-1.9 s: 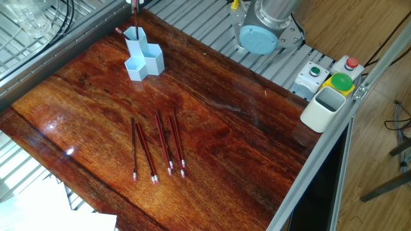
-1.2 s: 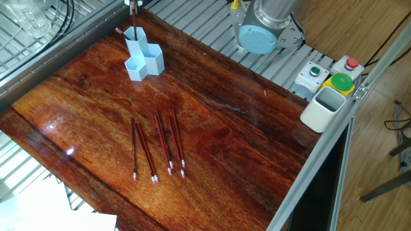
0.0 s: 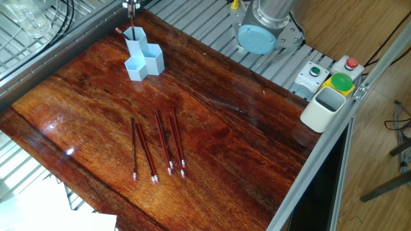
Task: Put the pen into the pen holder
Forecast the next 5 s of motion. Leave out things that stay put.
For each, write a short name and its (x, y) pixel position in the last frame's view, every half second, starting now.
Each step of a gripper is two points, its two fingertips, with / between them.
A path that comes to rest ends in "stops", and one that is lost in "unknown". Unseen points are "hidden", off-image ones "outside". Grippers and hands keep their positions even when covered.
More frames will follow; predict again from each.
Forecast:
red pencil with eraser: (132, 28) (138, 47) stops
gripper: (135, 19)/(133, 19) (139, 18)/(128, 18) (138, 13)/(127, 12) (139, 6)/(129, 5) (150, 4)/(140, 2) outside outside outside outside (156, 5)/(155, 5) (150, 5)/(150, 5)

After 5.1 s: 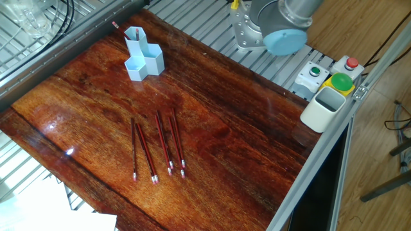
red pencil with eraser: (138, 47) (138, 47) (138, 47) (138, 47) (138, 47) (138, 47) (137, 52) (136, 56) stops
red pencil with eraser: (129, 40) (129, 40) (129, 40) (129, 40) (129, 40) (129, 40) (128, 45) (127, 50) stops
light blue hexagonal pen holder: (143, 56) (143, 56) (143, 56) (143, 56) (143, 56) (143, 56) (142, 60) (142, 64) stops
gripper: (148, 5)/(148, 5) (147, 1)/(146, 1) (147, 7)/(147, 7) (145, 21)/(144, 21) (144, 32)/(144, 32) (143, 38)/(143, 38) (141, 41)/(141, 41) (140, 43)/(140, 43) (139, 42)/(139, 42) (141, 25)/(141, 25) (155, 14)/(154, 14)

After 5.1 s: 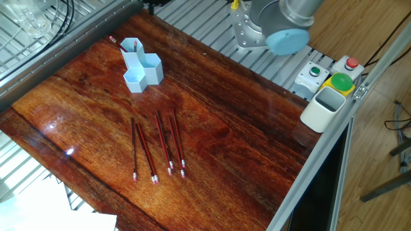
gripper: (153, 15)/(153, 14) (162, 14)/(162, 14) (158, 24)/(158, 24) (168, 27)/(162, 26) (179, 43)/(174, 42) (178, 48)/(171, 46) (180, 55)/(173, 53) (182, 60)/(176, 58) (178, 18)/(172, 17) (175, 3)/(175, 3) (177, 7)/(177, 6)

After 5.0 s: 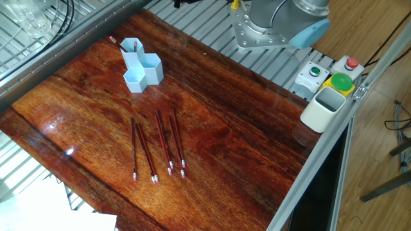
gripper: (177, 6)/(177, 6) (178, 11)/(177, 11) (179, 7)/(178, 7) (183, 14)/(177, 13) (182, 53)/(176, 52) (188, 72)/(182, 72) (189, 73)/(182, 72) (187, 97)/(180, 96) (191, 126)/(184, 126) (195, 108)/(189, 108) (199, 99)/(192, 98)

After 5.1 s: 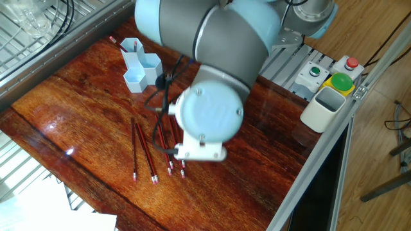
gripper: (196, 107)/(189, 107) (194, 114)/(184, 114) (191, 121)/(180, 123) (177, 144)/(165, 146) (179, 151)/(168, 154) (184, 149)/(173, 152) (188, 149)/(177, 151) (193, 149)/(183, 151) (196, 148)/(186, 149) (195, 147)/(185, 149) (192, 147)/(183, 149)

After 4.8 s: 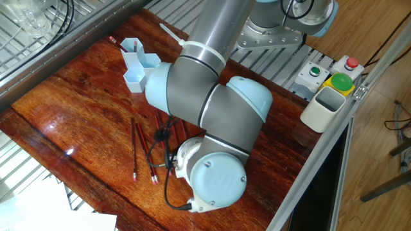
red pencil with eraser: (186, 137) (184, 138) (190, 138) (193, 137) (194, 137) (194, 137) (194, 135) (192, 134) (191, 133) hidden hidden
gripper: (194, 147)/(184, 149) (188, 147)/(186, 148) (193, 147)/(187, 148) (194, 146)/(186, 148) (200, 142)/(189, 145) (204, 139)/(193, 142) (200, 142)/(195, 144) (200, 147)/(200, 147) (195, 139)/(194, 139) (174, 116)/(174, 116) (177, 112)/(176, 112)

